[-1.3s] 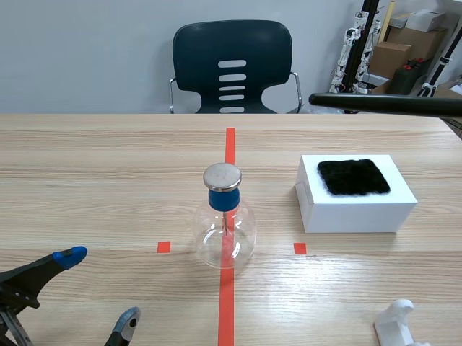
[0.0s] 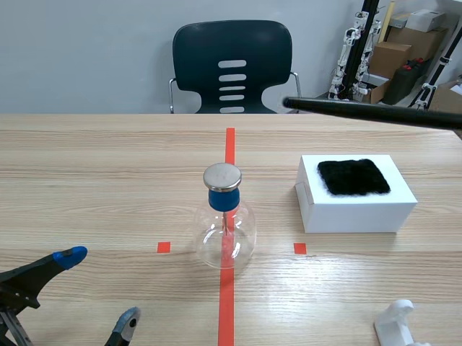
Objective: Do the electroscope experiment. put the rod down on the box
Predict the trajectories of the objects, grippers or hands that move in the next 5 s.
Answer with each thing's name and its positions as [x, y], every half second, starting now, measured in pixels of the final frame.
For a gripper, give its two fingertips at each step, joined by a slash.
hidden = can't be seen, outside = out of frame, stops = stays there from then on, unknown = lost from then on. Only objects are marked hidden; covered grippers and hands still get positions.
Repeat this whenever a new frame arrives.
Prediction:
black rod with red handle: [461, 123] [380, 191] [340, 263] [321, 302] [305, 325] [294, 335] [290, 332] [291, 328] stops
robot's right gripper: outside [455, 214]/[459, 201] [423, 285]/[422, 272] [406, 325]/[404, 313] [356, 339]/[354, 329] [347, 345]/[345, 335] outside/[341, 337] [343, 343]/[342, 333] outside/[339, 310] outside/[337, 298] outside/[338, 298]

